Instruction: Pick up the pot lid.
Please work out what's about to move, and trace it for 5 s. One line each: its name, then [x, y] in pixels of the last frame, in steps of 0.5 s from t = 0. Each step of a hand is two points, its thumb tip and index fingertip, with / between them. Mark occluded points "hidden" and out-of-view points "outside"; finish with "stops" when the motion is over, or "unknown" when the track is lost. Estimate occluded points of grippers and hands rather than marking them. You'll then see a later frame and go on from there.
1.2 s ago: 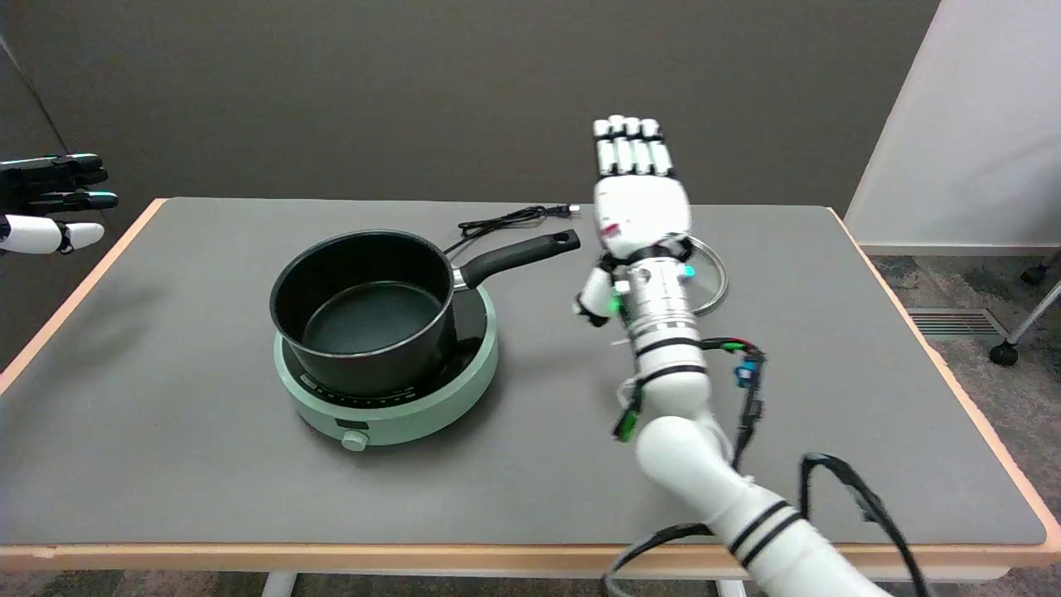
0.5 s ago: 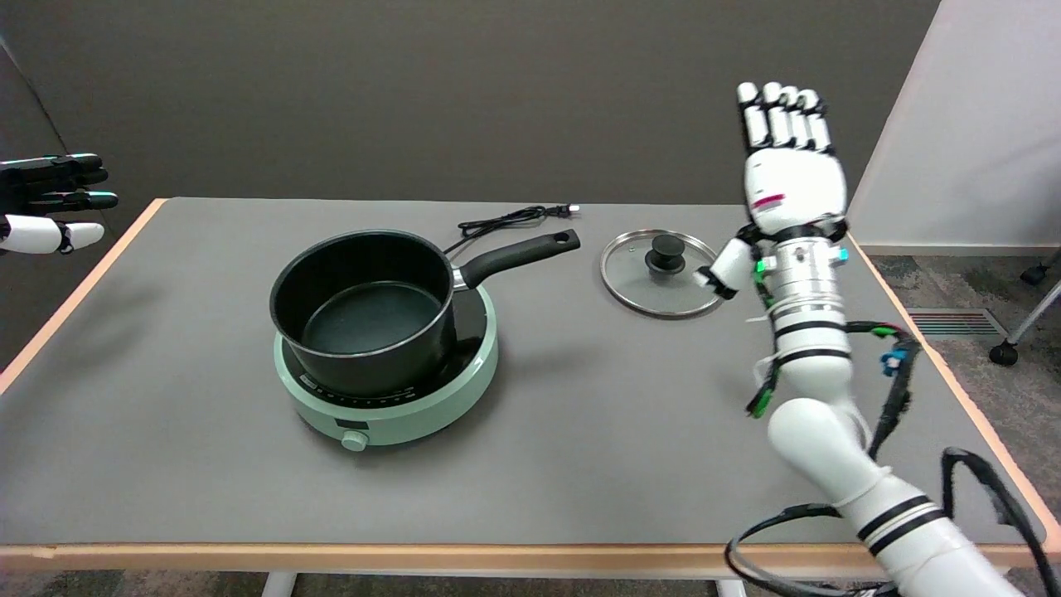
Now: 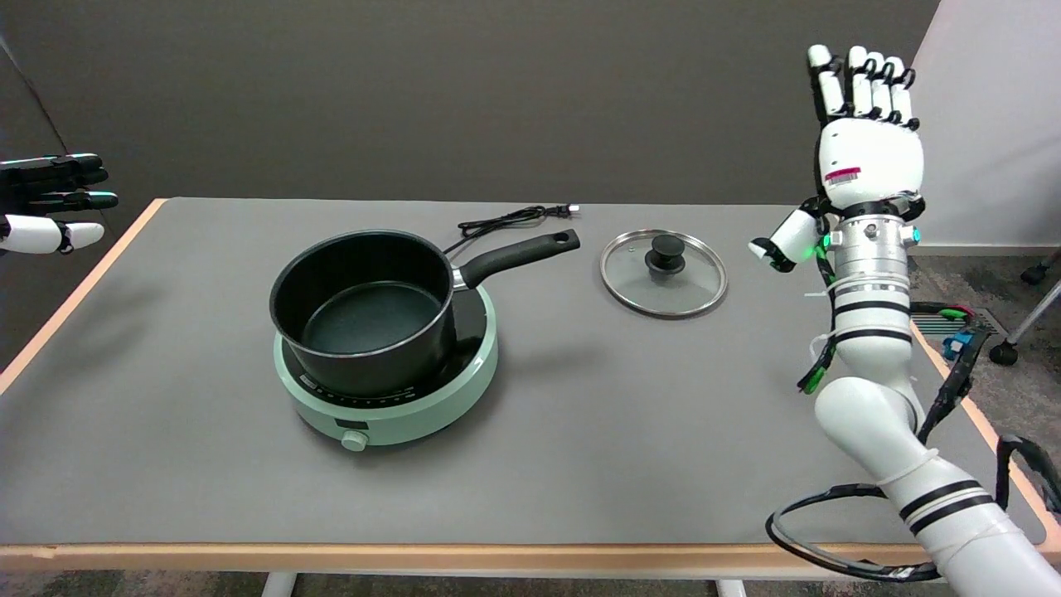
right robot hand: [751, 247]/[817, 48] [724, 236]/[750, 93] [699, 188]/[709, 162] [680, 206]/[683, 173] [659, 234]/[657, 192] [648, 253]/[643, 210] [651, 260]/[649, 223] [653, 261]/[656, 233] [653, 260]/[657, 238] stops

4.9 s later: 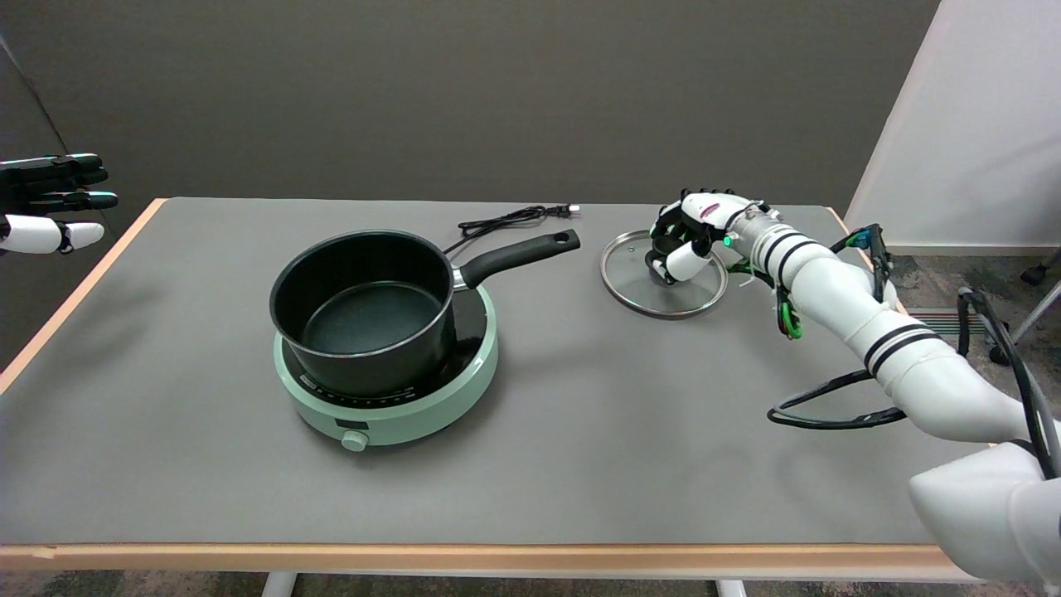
glass pot lid with black knob: [663, 272] [663, 272] [661, 274] [666, 276] [666, 274] [668, 271] [669, 266] [672, 263] [673, 257] [665, 225] [655, 187]
right robot hand: [653, 262]/[655, 242] [653, 264]/[653, 246] [650, 264]/[653, 247] [649, 269]/[653, 249] [650, 268]/[651, 248] [651, 265]/[650, 244] [653, 261]/[650, 240] [657, 261]/[654, 237] [661, 255]/[657, 227] [652, 224]/[651, 193] [641, 188]/[641, 153]

